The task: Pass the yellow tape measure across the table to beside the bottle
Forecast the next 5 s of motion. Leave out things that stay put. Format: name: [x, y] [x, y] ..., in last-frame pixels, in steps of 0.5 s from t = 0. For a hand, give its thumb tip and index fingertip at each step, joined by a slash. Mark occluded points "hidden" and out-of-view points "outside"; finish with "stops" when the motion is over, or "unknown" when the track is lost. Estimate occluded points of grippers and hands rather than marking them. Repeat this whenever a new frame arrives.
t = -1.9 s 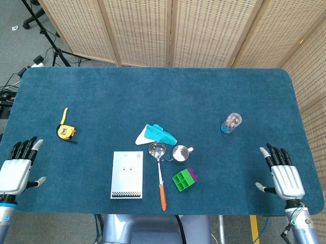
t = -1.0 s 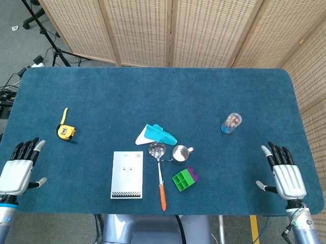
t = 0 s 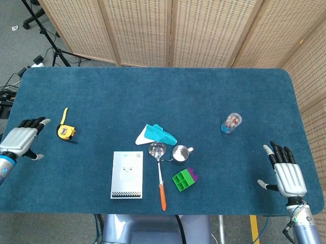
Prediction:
yellow tape measure: [66, 131] [66, 131] [66, 131] [66, 131] [66, 131] [66, 131] [66, 131] [66, 131] [67, 130] [68, 125] [76, 117]
left hand: [43, 156]/[49, 120] [46, 146]/[53, 117] [54, 144]/[61, 118] [57, 145]/[65, 120] [59, 146]/[68, 122] [61, 144]/[68, 124] [61, 140]/[68, 124] [62, 140]/[68, 124] [62, 139]/[68, 123] [63, 133]/[69, 117] [70, 126]/[77, 108]

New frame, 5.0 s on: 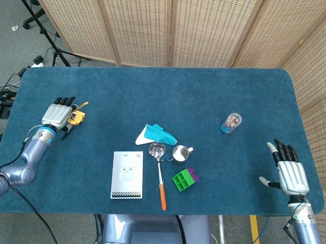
yellow tape measure: [76, 117] [100, 110] [133, 102] [157, 110] [164, 115] stops
left hand: [70, 126]/[77, 108] [94, 118]/[102, 102] [126, 109]/[135, 93] [149, 117]/[160, 100] [154, 122]/[166, 100] [142, 112]/[153, 85] [103, 106]/[110, 74] [61, 145]/[63, 109] [52, 163]/[52, 129] [52, 164]/[51, 130] [51, 163]/[48, 129]
right hand: [260, 177]/[268, 143] [262, 176]/[271, 142] [265, 174]/[276, 139] [273, 172]/[287, 137] [275, 171]/[291, 137] [274, 172]/[288, 137] [265, 173]/[275, 139] [262, 173]/[272, 138] [261, 169]/[271, 135] [238, 140]/[238, 104] [201, 125]/[194, 91]

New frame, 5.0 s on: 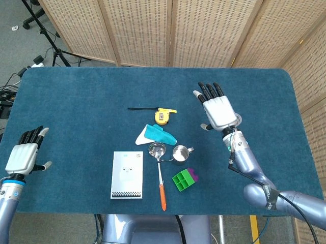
left hand: [51, 163]/[48, 129] [52, 163]/[49, 130] [53, 164]/[50, 131] [53, 163]/[51, 131] [54, 164]/[52, 131] [54, 164]/[52, 132] [55, 164]/[53, 132] [55, 165]/[54, 132] stops
right hand: [201, 125]/[194, 91] [178, 126]/[171, 97] [170, 129]/[166, 101] [164, 129]/[160, 103] [164, 129]/[160, 103] [163, 129]/[160, 104] [162, 130]/[159, 105] [162, 130]/[159, 106] [162, 129]/[160, 107] stops

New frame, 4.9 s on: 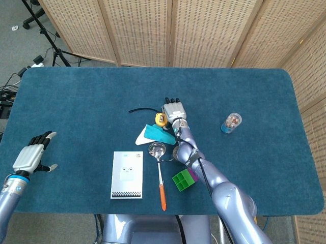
yellow tape measure: [162, 119] [162, 118] [165, 116] [170, 113] [179, 110] [187, 107] [197, 103] [210, 104] [221, 109] stops
right hand: [164, 128]/[162, 108] [165, 127]/[163, 107] [167, 124]/[166, 105] [173, 121]/[172, 102] [180, 118]/[179, 100] [188, 113]/[187, 96] [198, 110]/[198, 94] [210, 108]/[211, 94] [217, 107]/[219, 94] [211, 105]/[214, 84] [202, 104]/[203, 78]

